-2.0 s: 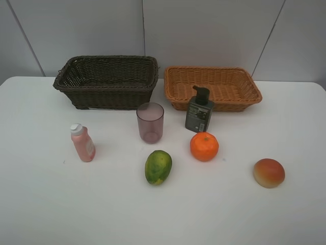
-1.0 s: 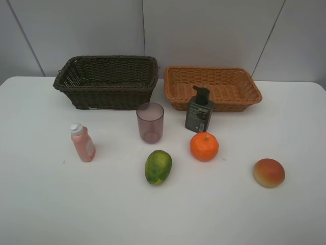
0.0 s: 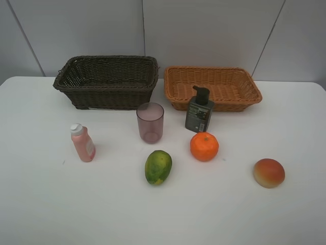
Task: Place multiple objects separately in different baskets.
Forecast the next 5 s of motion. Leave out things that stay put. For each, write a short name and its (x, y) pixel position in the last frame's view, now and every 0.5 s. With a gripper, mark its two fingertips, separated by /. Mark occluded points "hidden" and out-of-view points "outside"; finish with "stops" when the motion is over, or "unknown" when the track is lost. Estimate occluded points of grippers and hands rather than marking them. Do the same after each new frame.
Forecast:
orange: (204, 146) (204, 146) (204, 146) (204, 146) (204, 146) (204, 146) (204, 147) (205, 147) (205, 147) (207, 146) (214, 117)
black robot gripper: outside outside (254, 140)/(291, 138) (200, 137)/(238, 132) (192, 132)/(230, 129) (188, 139)/(226, 138) (188, 147)/(225, 146) (190, 150)/(222, 149) (190, 150)/(222, 149) (191, 149)/(224, 148) (198, 121)/(229, 117)

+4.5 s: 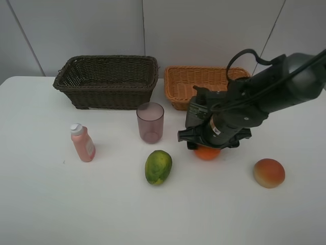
orange: (207, 146) (214, 115) (221, 85) (223, 71) (220, 78) (217, 85) (215, 89) stops
black robot gripper: (192, 149)/(224, 148) (198, 120)/(229, 116) (205, 91)/(235, 84) (208, 76)/(237, 68) (206, 78)/(235, 71) (204, 80)/(232, 74) (211, 88)/(241, 82) (230, 103)/(266, 97) (244, 142)/(284, 137) (248, 167)/(290, 163) (247, 172)/(289, 168)

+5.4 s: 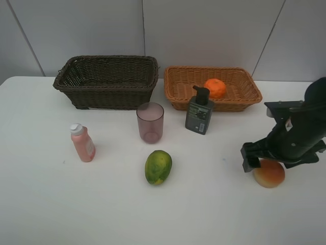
red-yellow peach: (269, 173) (267, 173) (264, 173) (262, 173) (259, 155) (248, 102) (232, 79) (212, 79) (193, 79) (183, 79) (182, 79)
black robot gripper: (247, 172)/(288, 168) (247, 175)/(284, 171) (247, 179)/(280, 175) (247, 182)/(277, 178) (245, 165)/(274, 161) (234, 111)/(261, 108) (219, 87)/(246, 83) (202, 85)/(230, 81) (184, 83)/(213, 79) (178, 85)/(205, 79) (181, 92)/(206, 80)

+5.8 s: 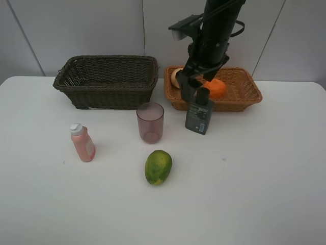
dark pump bottle: (199, 112) (199, 112) (199, 112) (199, 112) (199, 113) (200, 101) (173, 68) (148, 44) (129, 56) (126, 69) (128, 82)
black robot gripper: (186, 101)/(208, 82) (190, 111)/(208, 92) (191, 115)/(206, 100) (192, 116)/(204, 103) (192, 115)/(204, 104) (194, 102)/(205, 92) (167, 68)/(180, 61) (141, 44)/(155, 39) (122, 57)/(136, 53) (118, 71)/(132, 67) (119, 84)/(136, 82)

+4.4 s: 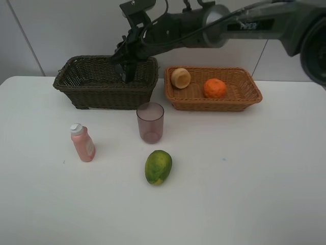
dark pump bottle: (125, 67) (129, 82) (123, 82) (114, 84) stops
black robot gripper: (118, 69)/(131, 65) (120, 85)/(136, 82) (111, 81)/(130, 84) (123, 69)/(149, 68) (133, 90)/(165, 89) (142, 120)/(179, 122) (150, 150)/(194, 154) (147, 158)/(191, 163) (138, 159)/(182, 163) (135, 162)/(178, 166) (137, 168)/(178, 171)

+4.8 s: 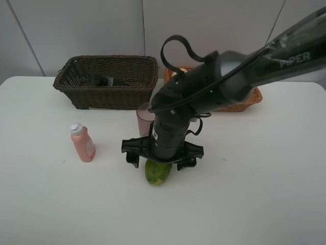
green mango: (158, 167) (158, 167) (158, 167) (159, 155) (179, 124) (192, 88) (196, 70) (192, 82) (194, 85) stops
black robot gripper: (137, 167)/(179, 170) (139, 170)/(177, 173) (144, 170)/(172, 172) (144, 159)/(173, 157) (164, 131)/(192, 124) (179, 91)/(204, 88) (186, 72)/(206, 71) (181, 83)/(203, 84) (180, 83)/(210, 83) (185, 73)/(217, 70) (192, 79)/(227, 70)

